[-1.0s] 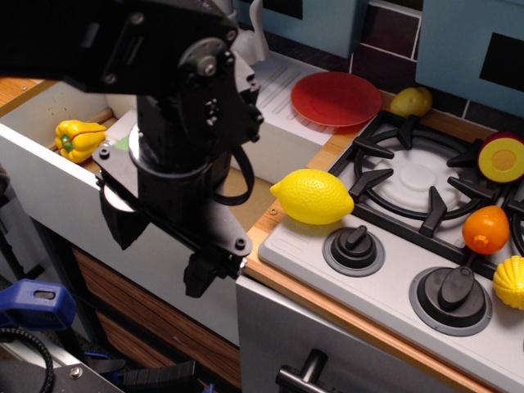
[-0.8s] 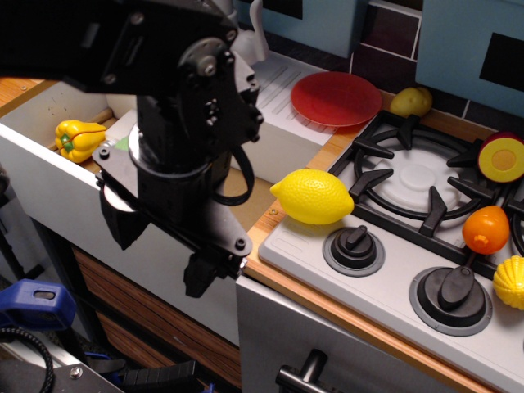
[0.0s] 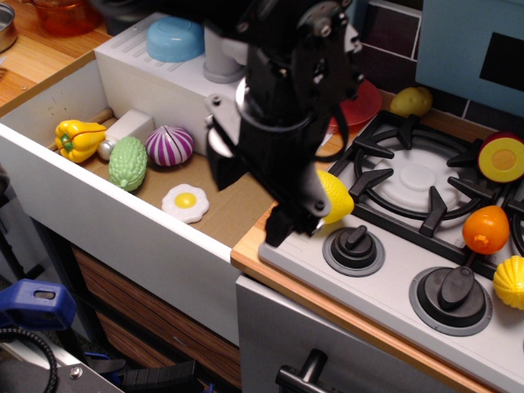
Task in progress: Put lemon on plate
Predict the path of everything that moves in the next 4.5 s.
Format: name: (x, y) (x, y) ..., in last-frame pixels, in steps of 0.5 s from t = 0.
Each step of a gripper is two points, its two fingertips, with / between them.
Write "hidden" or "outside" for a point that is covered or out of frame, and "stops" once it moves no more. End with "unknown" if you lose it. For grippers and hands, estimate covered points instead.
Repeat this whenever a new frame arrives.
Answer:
yellow lemon: (313, 196) (313, 196) (313, 196) (313, 196) (314, 199) (312, 201) (300, 201) (301, 150) (316, 63) (318, 61)
black gripper: (221, 189)/(273, 246) (267, 155)/(313, 206) (300, 149)/(342, 195) (291, 161)/(332, 205) (290, 180)/(329, 223) (295, 189)/(334, 232) (284, 190)/(323, 236) (288, 140)/(321, 185) (308, 56)/(332, 98) (312, 51)/(333, 93)

